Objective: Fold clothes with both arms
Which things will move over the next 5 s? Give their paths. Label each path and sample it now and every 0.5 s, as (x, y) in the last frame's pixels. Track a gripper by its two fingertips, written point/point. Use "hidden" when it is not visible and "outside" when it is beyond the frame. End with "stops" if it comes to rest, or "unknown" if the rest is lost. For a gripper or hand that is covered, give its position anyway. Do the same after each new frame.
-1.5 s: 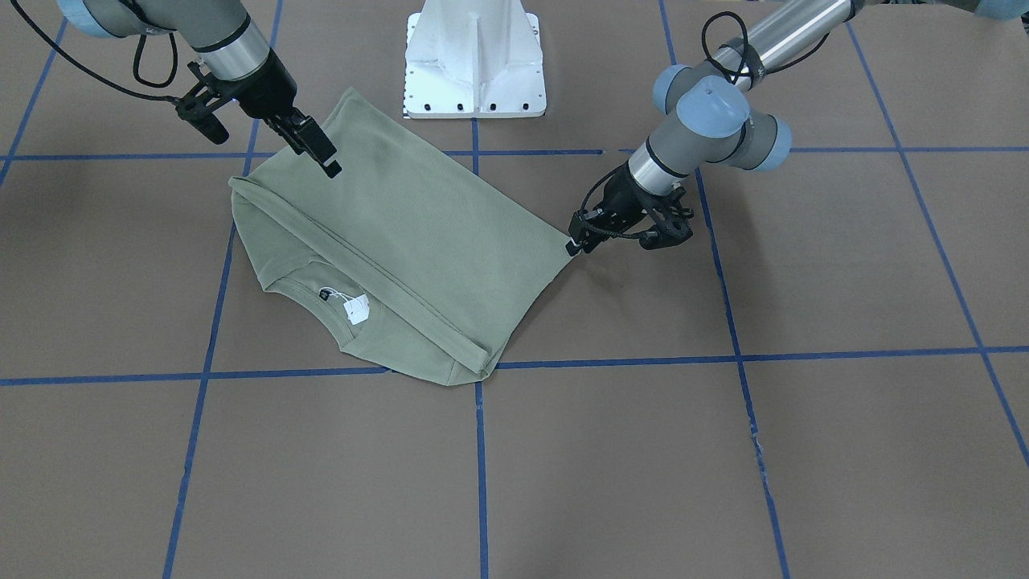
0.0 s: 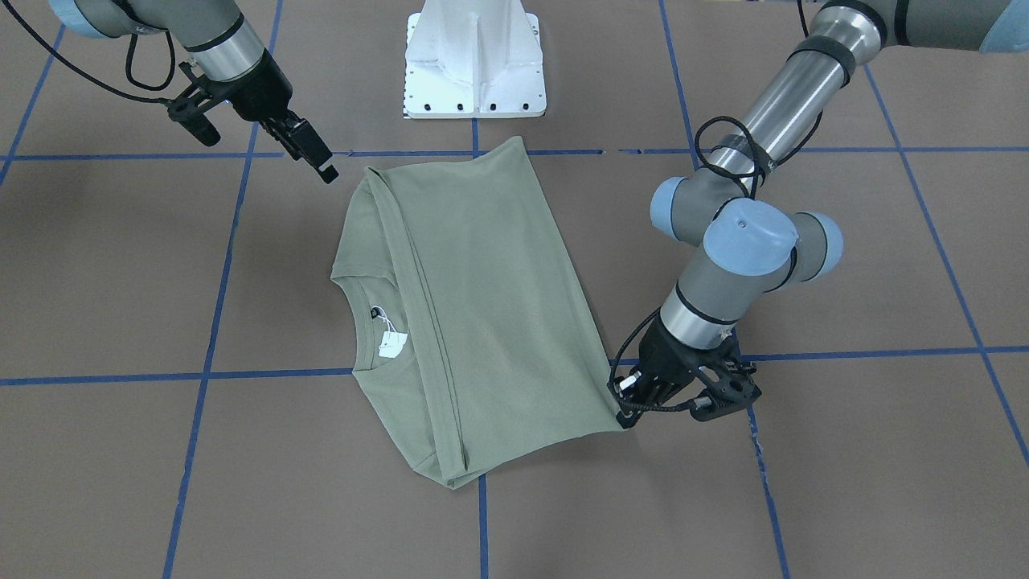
green t-shirt: (468, 312) (478, 331) (489, 349) (497, 363) stops
robot's left gripper: (624, 422)/(622, 423) (611, 494)/(609, 495) (613, 518)/(611, 518) (629, 525)/(624, 527) (658, 512)/(635, 519) (686, 425)/(664, 427) (694, 411)/(672, 414) (702, 409)/(680, 412) stops
robot's right gripper: (334, 181)/(304, 160) (334, 184)/(305, 163) (340, 183)/(310, 163) (345, 189)/(316, 169) (376, 210)/(343, 190) (417, 212)/(367, 202) (435, 188)/(384, 196) (432, 181)/(406, 194) (445, 189)/(422, 203) (445, 193)/(422, 207) (439, 196)/(423, 205)

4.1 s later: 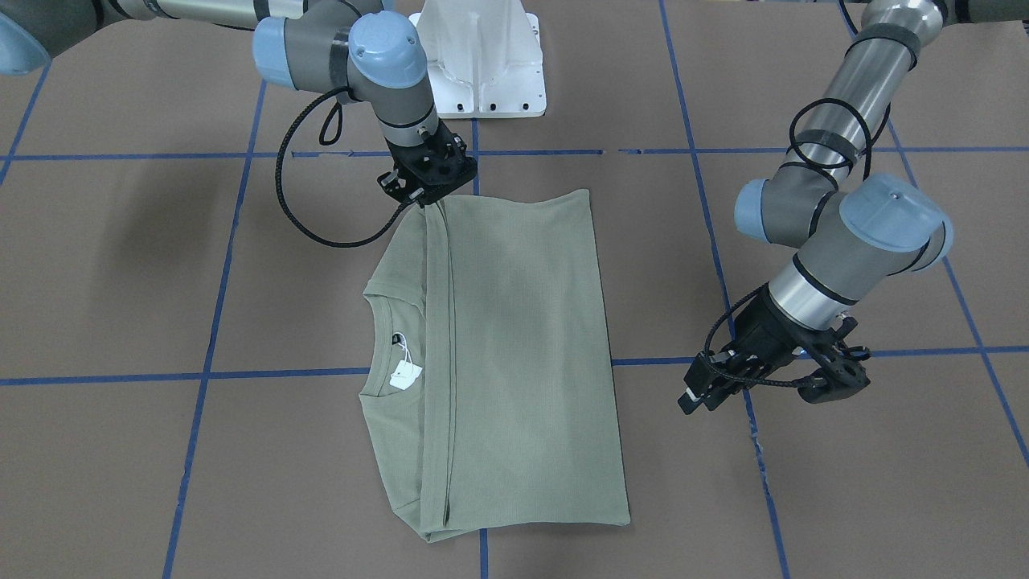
robot's right gripper: (445, 191)/(422, 205) (444, 194)/(422, 206) (437, 197)/(424, 204) (423, 194)/(423, 195) (397, 184)/(396, 184) (406, 178)/(375, 189) (415, 202)/(363, 220) (426, 254)/(374, 271) (424, 267)/(371, 283) (382, 288)/(327, 304) (350, 300)/(291, 316)

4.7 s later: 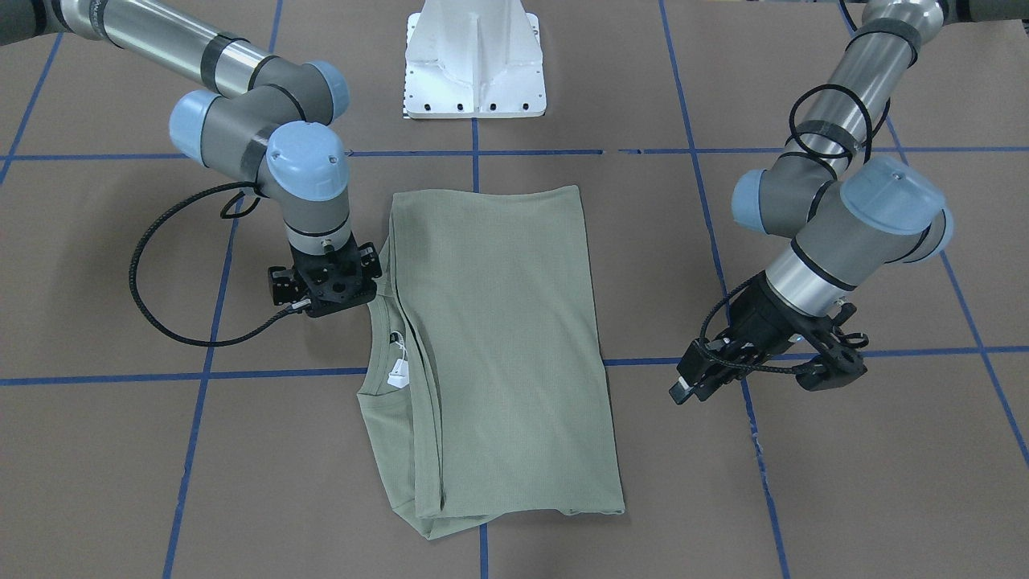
robot's left gripper: (696, 399)/(674, 402) (694, 398)/(672, 400) (693, 396)/(671, 398) (693, 396)/(671, 398) (696, 395)/(674, 397) (696, 394)/(675, 397) (691, 388)/(669, 390) (685, 353)/(664, 354) (681, 333)/(660, 333) stops
robot's right gripper: (363, 292)/(307, 308) (360, 306)/(301, 322) (410, 330)/(351, 348) (424, 349)/(367, 366) (427, 353)/(369, 369) (372, 360)/(313, 378) (344, 361)/(282, 379) (403, 324)/(342, 326) (459, 257)/(408, 246) (462, 228)/(418, 212) (443, 224)/(402, 205)

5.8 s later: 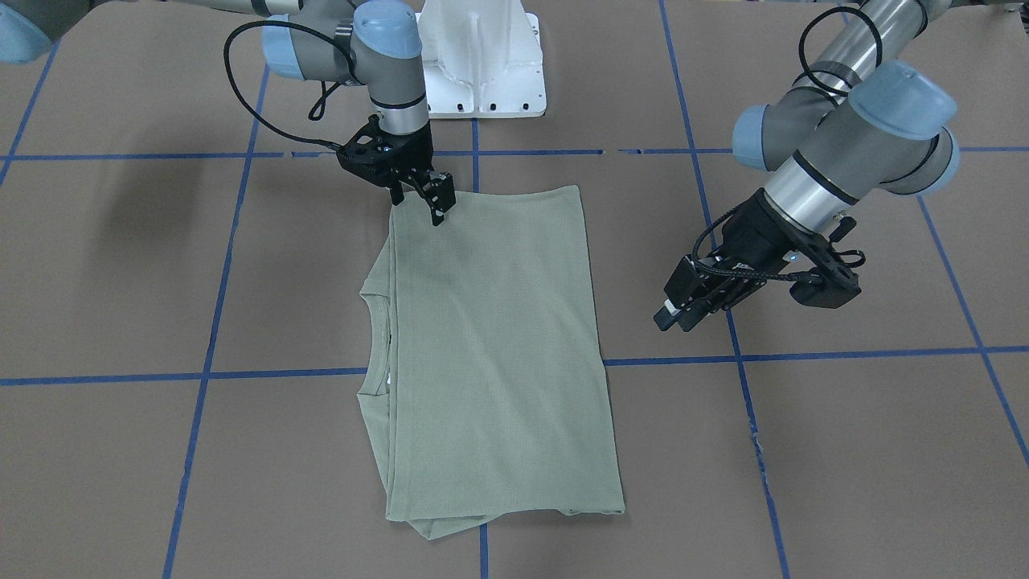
robot's left gripper: (679, 329)/(658, 328) (683, 326)/(661, 325) (686, 322)/(665, 321) (685, 321)/(664, 320) (671, 302)/(652, 303) (616, 238)/(598, 243) (592, 215)/(573, 222) (587, 206)/(568, 214) (585, 200)/(565, 208) (582, 199)/(566, 206) (573, 201)/(570, 202)
robot's right gripper: (438, 224)/(401, 205) (436, 220)/(408, 206) (427, 210)/(425, 209) (430, 206)/(428, 205) stops

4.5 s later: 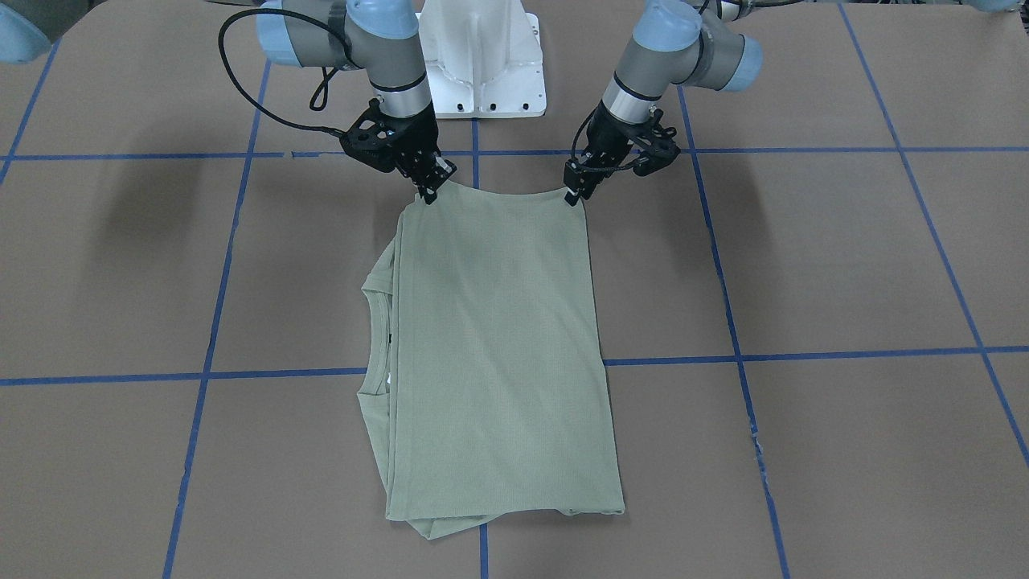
green t-shirt: (490, 359) (488, 351) (487, 343) (485, 333) (484, 320) (483, 307) (483, 324) (487, 337) (492, 344) stops
robot's left gripper: (582, 199)/(566, 206) (572, 201)/(570, 201) (552, 173)/(552, 173) (532, 108)/(531, 108) (543, 109)/(542, 110) (564, 181)/(563, 181) (584, 260)/(583, 260) (602, 318)/(601, 319) (606, 357)/(605, 357) (653, 394)/(633, 403) (675, 400)/(654, 408)
robot's right gripper: (431, 202)/(429, 201) (431, 201)/(429, 201) (417, 186)/(415, 185) (402, 147)/(401, 146) (390, 153)/(389, 152) (400, 224)/(399, 223) (415, 296)/(413, 295) (422, 341)/(421, 339) (419, 364)/(417, 363) (380, 416)/(348, 399) (292, 437)/(241, 416)

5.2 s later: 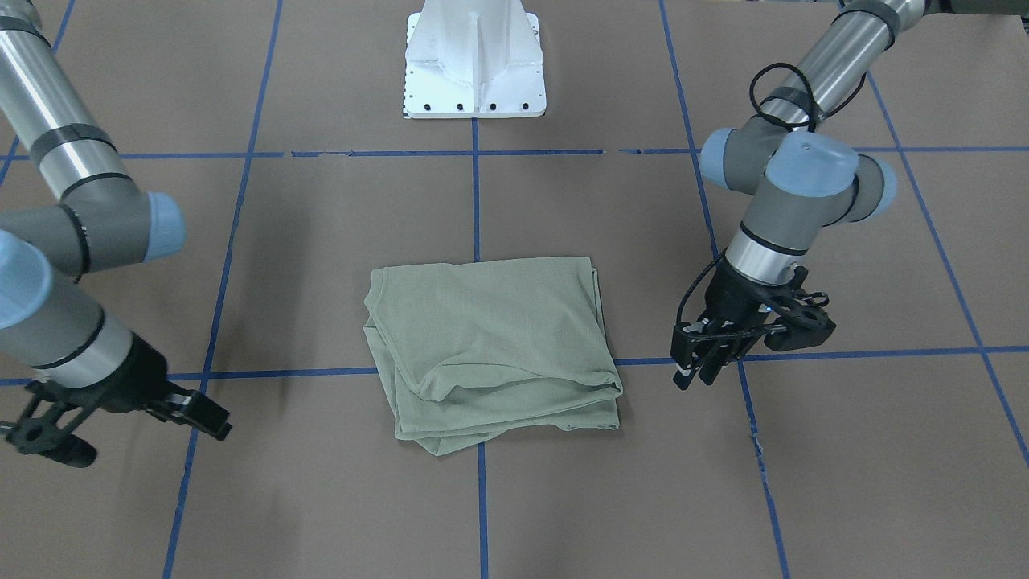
robot's left gripper: (702, 386)/(679, 390) (854, 363)/(825, 360) outside outside outside outside outside outside outside outside outside/(1027, 177)
robot's right gripper: (230, 434)/(177, 417) (9, 433)/outside outside outside outside outside outside outside stops

